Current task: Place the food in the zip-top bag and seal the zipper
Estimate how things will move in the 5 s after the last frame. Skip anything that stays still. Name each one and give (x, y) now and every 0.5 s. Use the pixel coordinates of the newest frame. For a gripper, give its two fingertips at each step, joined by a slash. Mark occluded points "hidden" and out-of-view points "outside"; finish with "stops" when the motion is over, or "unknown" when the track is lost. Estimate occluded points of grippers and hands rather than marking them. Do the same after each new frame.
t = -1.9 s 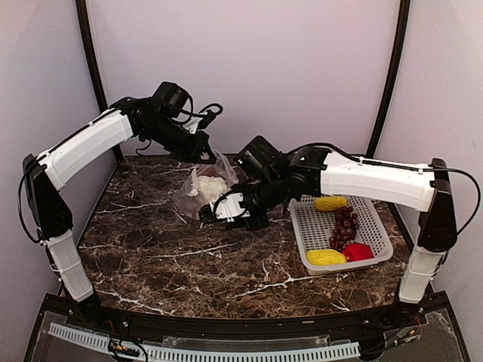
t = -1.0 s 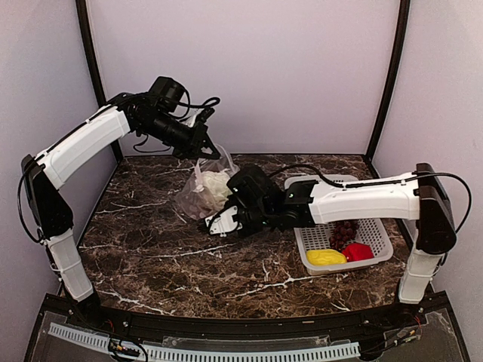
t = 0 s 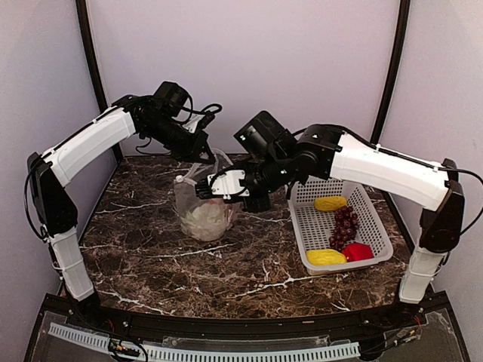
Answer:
clear zip-top bag: (206, 197) (210, 181) (213, 181) (215, 177) stops
white cauliflower: (205, 222) (211, 211) stops
orange toy food: (223, 210) (230, 202) (235, 204) (237, 203) (236, 200) stops
red bell pepper: (358, 253) (358, 253) (358, 253) (358, 253) (358, 253) (358, 253) (358, 253) (358, 253) (357, 255) (352, 243) (332, 199)
robot's left gripper: (213, 162)/(214, 162) (200, 135)/(201, 135) (212, 143)/(213, 143) (213, 139)/(214, 139) (213, 137)/(213, 137) (212, 140)/(213, 140) (213, 140)/(213, 140) (213, 143)/(213, 143) stops
robot's right gripper: (227, 201)/(227, 201) (230, 159)/(230, 158) (226, 169)/(225, 152) (271, 139)/(274, 121) (322, 181)/(325, 173) (335, 214)/(337, 207) (349, 240)/(350, 225) (361, 254)/(361, 237) (363, 266)/(361, 248) (360, 257)/(359, 242) (343, 208)/(341, 191)

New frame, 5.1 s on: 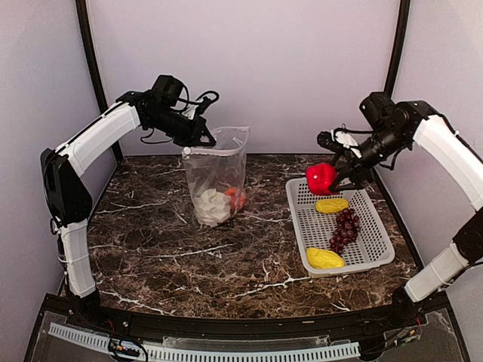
clear zip-top bag: (217, 176) (218, 176) (219, 177) (219, 178) (218, 179) (218, 179) (216, 182) (217, 184) (220, 186) stops
white cauliflower: (212, 207) (213, 207) (214, 207) (214, 207) (214, 207) (214, 207) (214, 207) (214, 207) (220, 224) stops
orange toy food: (235, 198) (235, 198) (235, 198) (235, 198) (235, 198) (236, 198) (236, 198) (237, 198) (251, 216) (246, 212) (244, 211)
red bell pepper: (322, 179) (264, 121) (241, 118) (234, 129) (227, 141) (225, 187) (225, 202) (226, 203) (230, 214) (233, 213) (234, 213)
robot's right gripper: (330, 190)/(328, 173) (270, 132)/(269, 116) (248, 125)/(246, 115) (241, 135)/(240, 128) (233, 143)/(234, 135) (236, 151)/(237, 135) (226, 182)/(224, 160) (229, 165)/(229, 163) (220, 153)/(220, 152) (227, 169)/(226, 150) (299, 146)/(303, 126)

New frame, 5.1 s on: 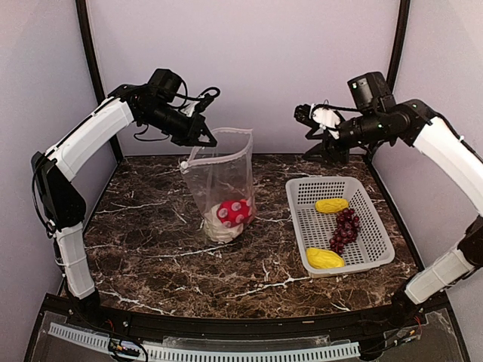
large yellow toy vegetable: (325, 259) (325, 259) (325, 259) (328, 261) (325, 262) (326, 261) (318, 233) (291, 159) (256, 121) (236, 132) (236, 180)
robot's left gripper: (216, 145)/(216, 145) (216, 145)/(216, 145) (216, 146)/(216, 146) (216, 149)/(216, 149) (216, 150)/(216, 150) (216, 152)/(217, 152) (216, 153)/(217, 153) (219, 151)/(219, 151) (227, 152)/(227, 152) stops
robot's right gripper: (303, 157)/(307, 137) (318, 216)/(321, 200) (323, 253)/(325, 237) (324, 268)/(327, 253) (324, 273)/(327, 257) (328, 273)/(331, 257) (321, 249)/(323, 235) (299, 179)/(300, 163) (251, 129)/(252, 115) (232, 132)/(234, 120) (228, 142)/(232, 128)

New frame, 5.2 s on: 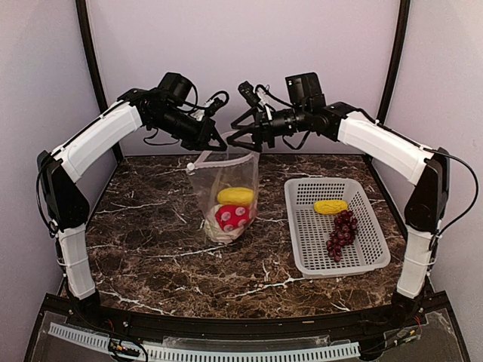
yellow toy corn: (331, 207) (331, 207) (331, 207) (331, 207) (331, 207) (331, 207) (331, 207) (327, 196) (312, 155) (272, 113) (245, 120)
robot's right gripper: (228, 142)/(232, 127) (244, 139)/(248, 122) (290, 153)/(296, 137) (312, 193)/(315, 176) (321, 211)/(324, 197) (326, 212)/(328, 197) (326, 216)/(328, 201) (324, 210)/(325, 200) (305, 152)/(308, 143) (269, 114)/(270, 106) (231, 119)/(231, 112)

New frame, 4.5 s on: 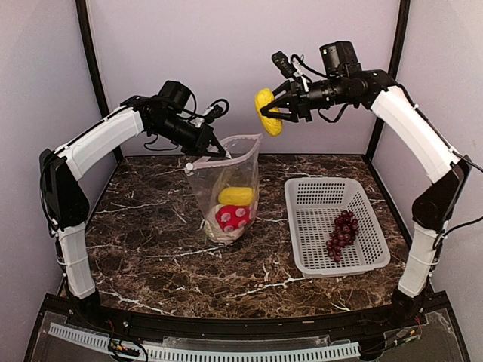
large yellow toy vegetable: (235, 196) (235, 196) (236, 196) (237, 196) (237, 195) (237, 195) (238, 195) (239, 191) (242, 192) stops
yellow toy corn: (268, 112) (243, 120) (232, 145) (232, 183) (232, 202) (232, 202) (234, 202) (233, 198) (234, 198) (237, 199) (239, 199)
robot's left gripper: (224, 155)/(225, 155) (224, 153)/(224, 153) (223, 153)/(223, 153) (223, 153)/(223, 153) (223, 153)/(223, 153) (227, 150)/(227, 150) (227, 146)/(228, 146) (227, 142)/(227, 142) stops
robot's right gripper: (263, 112)/(264, 104) (230, 118)/(230, 112) (227, 144)/(227, 138) (230, 144)/(230, 135) (240, 158)/(239, 143) (231, 172)/(230, 159) (223, 149)/(223, 146) (225, 172)/(224, 152) (238, 168)/(238, 163) (232, 158)/(232, 157) (236, 165)/(235, 146)

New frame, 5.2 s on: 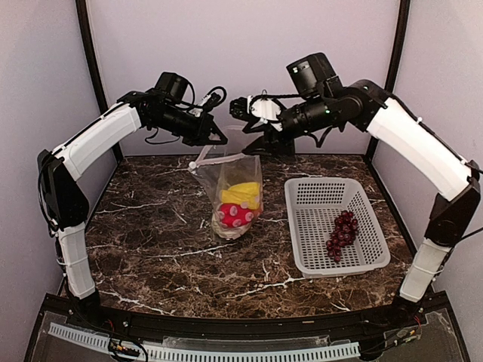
clear zip-top bag: (231, 182) (231, 181) (231, 181) (230, 182) (230, 182) (230, 182) (230, 183) (230, 176) (228, 172) stops
white cauliflower: (230, 221) (230, 221) (230, 221) (230, 221) (230, 222) (230, 222) (230, 222) (225, 214) (220, 201) (219, 195) (220, 195)
orange toy food: (251, 209) (251, 209) (251, 209) (251, 209) (251, 209) (251, 209) (251, 209) (248, 203) (248, 197) stops
red bell pepper: (235, 215) (236, 215) (236, 215) (237, 215) (237, 215) (238, 216) (238, 216) (231, 210) (222, 203) (218, 200) (219, 200)
large yellow toy vegetable: (244, 191) (244, 191) (244, 191) (244, 191) (244, 191) (244, 191) (244, 191) (243, 185) (242, 181) stops
bunch of purple grapes: (343, 235) (343, 235) (343, 235) (343, 235) (340, 237) (339, 236) (321, 205) (310, 159) (305, 131) (293, 122) (269, 118)
robot's right gripper: (245, 152)/(245, 132) (311, 157)/(315, 141) (333, 208)/(335, 194) (343, 240)/(343, 223) (342, 245)/(342, 228) (338, 240)/(338, 232) (325, 201)/(325, 197) (312, 149)/(312, 146) (308, 120)/(308, 118) (302, 104)/(302, 103) (268, 102)/(268, 100)

